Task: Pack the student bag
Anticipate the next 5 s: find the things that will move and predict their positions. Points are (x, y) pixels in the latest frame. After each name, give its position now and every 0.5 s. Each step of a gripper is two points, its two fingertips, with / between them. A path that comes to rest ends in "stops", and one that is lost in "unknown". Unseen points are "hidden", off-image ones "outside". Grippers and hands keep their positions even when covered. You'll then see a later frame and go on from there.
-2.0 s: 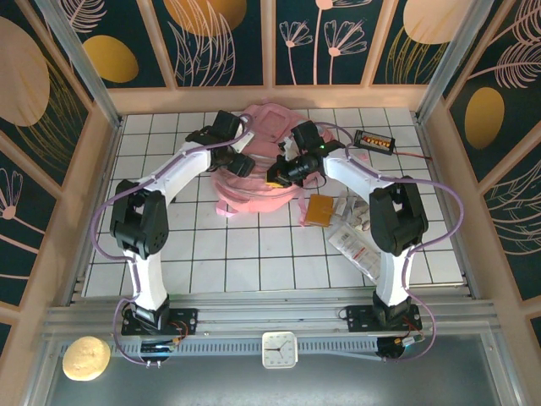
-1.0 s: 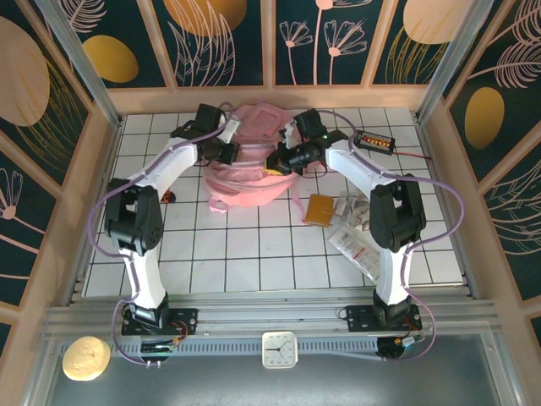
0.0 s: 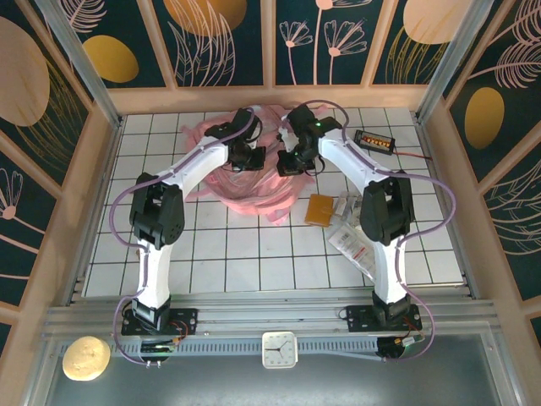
pink backpack: (254, 161) (256, 160) (260, 159) (265, 159) (266, 159) (267, 159) (272, 161) (274, 156) (275, 152) stops
robot's left gripper: (257, 166)/(258, 166) (265, 165)/(265, 165) (258, 162)/(269, 161) (205, 158)/(232, 152) (226, 185)/(238, 174) (236, 178)/(236, 178) (240, 179)/(240, 179) (240, 179)/(240, 179) (255, 189)/(255, 189) (254, 153)/(269, 154) (264, 166)/(273, 180)
robot's right gripper: (281, 176)/(281, 176) (266, 191)/(266, 191) (261, 188)/(261, 188) (280, 180)/(281, 180) (282, 177)/(282, 177) (274, 185)/(275, 186) (258, 200)/(259, 200) (274, 179)/(275, 179) (294, 167)/(294, 168) (304, 174)/(305, 174) (304, 175)/(304, 176)

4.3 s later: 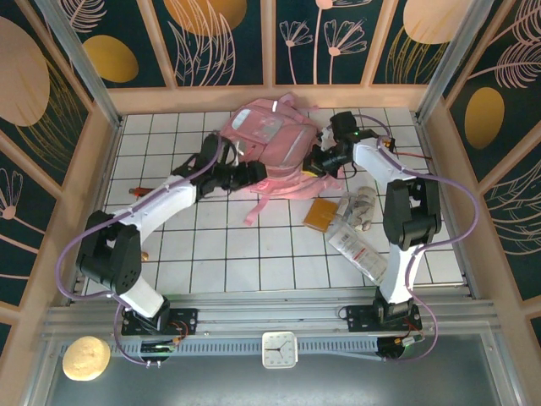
robot's left gripper: (252, 180)/(265, 174) (263, 163)/(274, 175) (268, 163)/(277, 178) (281, 167)/(281, 168) (284, 164)/(284, 165) (282, 166)/(283, 166) (287, 166)/(287, 166) stops
robot's right gripper: (303, 171)/(303, 172) (304, 175)/(305, 175) (301, 176)/(302, 177) (301, 171)/(302, 171) (301, 174)/(302, 174) (297, 188)/(302, 189) (302, 183)/(314, 187) (308, 171)/(320, 174) (311, 175)/(323, 178) (308, 176)/(319, 178) (308, 177)/(312, 177)

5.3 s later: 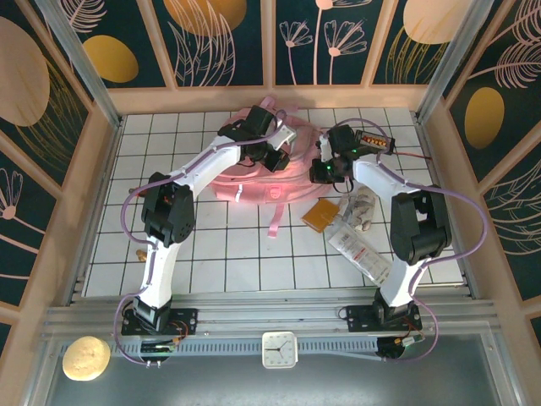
robot's right gripper: (311, 177)/(312, 178) (308, 179)/(308, 179) (306, 181)/(309, 180) (306, 179)/(307, 179) (297, 186)/(299, 187) (292, 186)/(298, 188) (295, 186)/(297, 187) (299, 185)/(301, 186) (300, 185)/(302, 186) (267, 181)/(269, 181) (255, 180)/(266, 186)

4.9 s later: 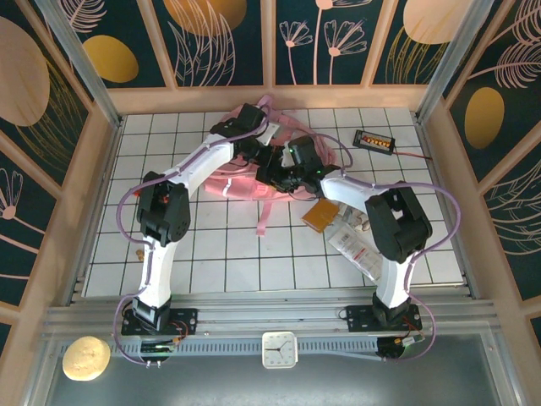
pink backpack: (268, 156) (264, 170) (266, 170) (266, 170) (266, 170) stops
robot's left gripper: (275, 161)/(276, 161) (271, 159)/(292, 171) (281, 144)/(307, 147) (256, 158)/(284, 159) (267, 146)/(295, 150) (262, 161)/(289, 165) (262, 170)/(286, 174) (280, 180)/(299, 187) (286, 176)/(286, 176) (275, 165)/(275, 165) (274, 167)/(275, 167)
robot's right gripper: (254, 178)/(262, 183) (276, 189)/(290, 194) (299, 168)/(311, 176) (318, 152)/(327, 159) (324, 141)/(336, 147) (303, 153)/(313, 157) (304, 149)/(316, 153) (302, 146)/(313, 152) (315, 152)/(327, 158) (349, 194)/(373, 206) (346, 217)/(372, 228)

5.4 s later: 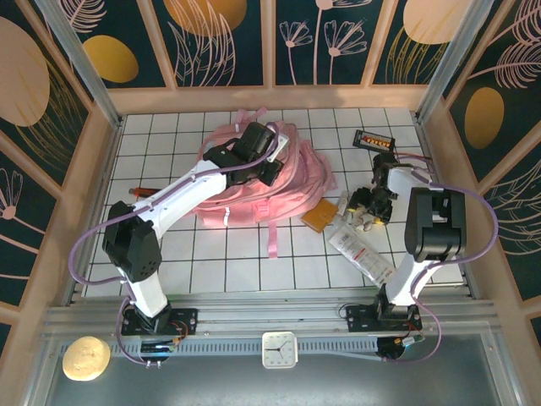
gray plush toy: (363, 211) (359, 194) (330, 146) hidden hidden hidden hidden hidden hidden hidden hidden
robot's left gripper: (274, 166)/(274, 166) (274, 165)/(274, 165) (277, 164)/(278, 165) (278, 166)/(278, 166) (272, 170)/(273, 170) (270, 170)/(270, 170) (266, 173)/(267, 173) (263, 174)/(263, 174) stops
robot's right gripper: (353, 211)/(374, 220) (362, 198)/(377, 206) (303, 147)/(315, 156) (267, 161)/(283, 176) (304, 144)/(320, 160) (322, 225)/(353, 227) (331, 248)/(361, 246) (331, 246)/(359, 243) (342, 233)/(344, 232) (335, 219)/(364, 222) (341, 242)/(370, 250)

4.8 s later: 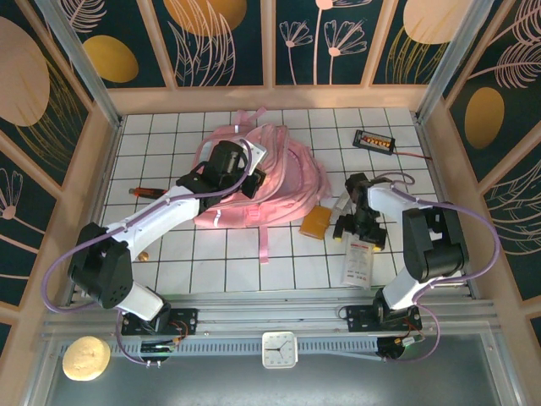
clear stationery packet with printed label: (359, 251) (358, 252) (352, 235) (333, 192) (307, 159) (290, 152) hidden hidden hidden (274, 153) (274, 153)
robot's right gripper: (342, 240)/(371, 248) (344, 243)/(368, 251) (357, 238)/(357, 238) (339, 154)/(339, 154) (304, 139)/(304, 139) (273, 156)/(283, 174) (314, 130)/(325, 146) (305, 154)/(321, 163) (306, 127)/(307, 127) (302, 143)/(326, 150) (296, 170)/(305, 171)

